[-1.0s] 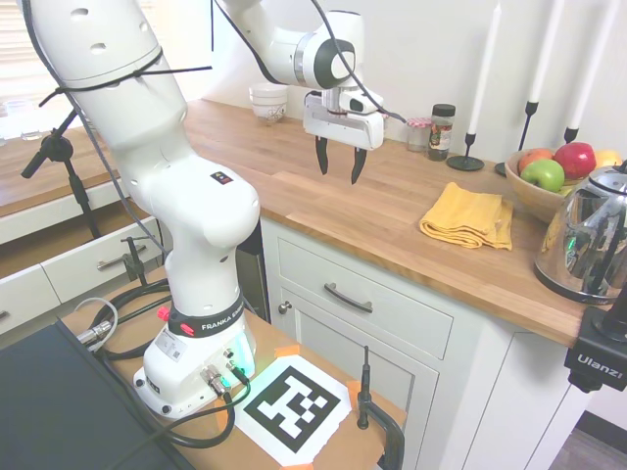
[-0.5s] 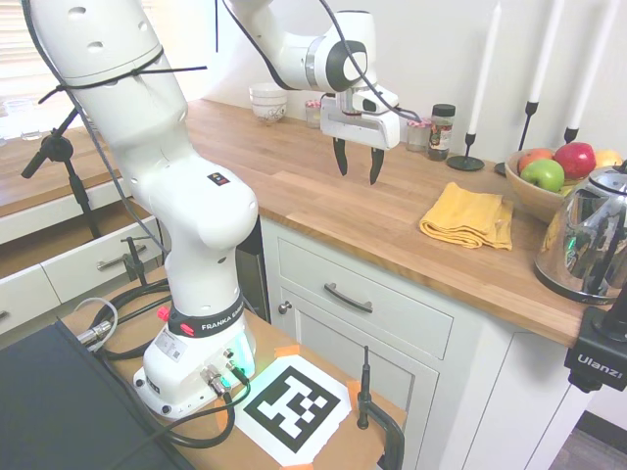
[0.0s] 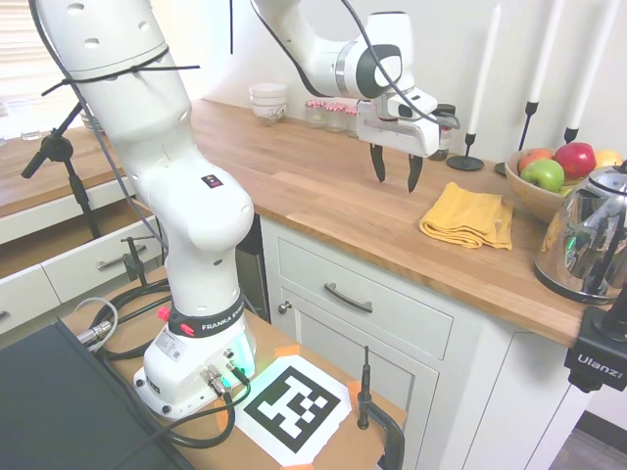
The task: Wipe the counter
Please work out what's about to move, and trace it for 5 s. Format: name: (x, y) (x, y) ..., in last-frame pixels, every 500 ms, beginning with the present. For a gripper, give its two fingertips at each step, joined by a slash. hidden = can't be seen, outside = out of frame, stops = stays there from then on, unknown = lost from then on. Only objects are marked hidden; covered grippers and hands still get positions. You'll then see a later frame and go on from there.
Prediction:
folded yellow cloth: (469, 218) (469, 218) (469, 218) (469, 219) (468, 218) (467, 217) (465, 216) (460, 213) (417, 193) (359, 177) (323, 169)
gripper: (412, 186)/(386, 177) (463, 203)/(434, 190) (479, 218)/(449, 204) (477, 233)/(449, 217) (476, 233)/(447, 217) (469, 229)/(450, 218) (462, 225)/(455, 220) (456, 222)/(456, 222) (407, 197)/(407, 197) (351, 177)/(351, 177) (319, 167)/(319, 167)

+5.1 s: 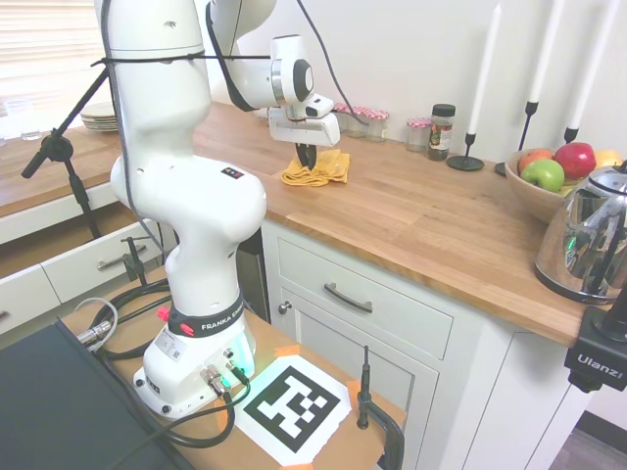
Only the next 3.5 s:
folded yellow cloth: (317, 168) (306, 166) (345, 170) (391, 182) (435, 201) (447, 211) stops
gripper: (313, 168)/(313, 168) (302, 169)/(302, 169) (345, 175)/(345, 175) (387, 188)/(387, 188) (435, 211)/(435, 211) (441, 219)/(441, 219) (440, 221)/(435, 218) (450, 220)/(433, 208)

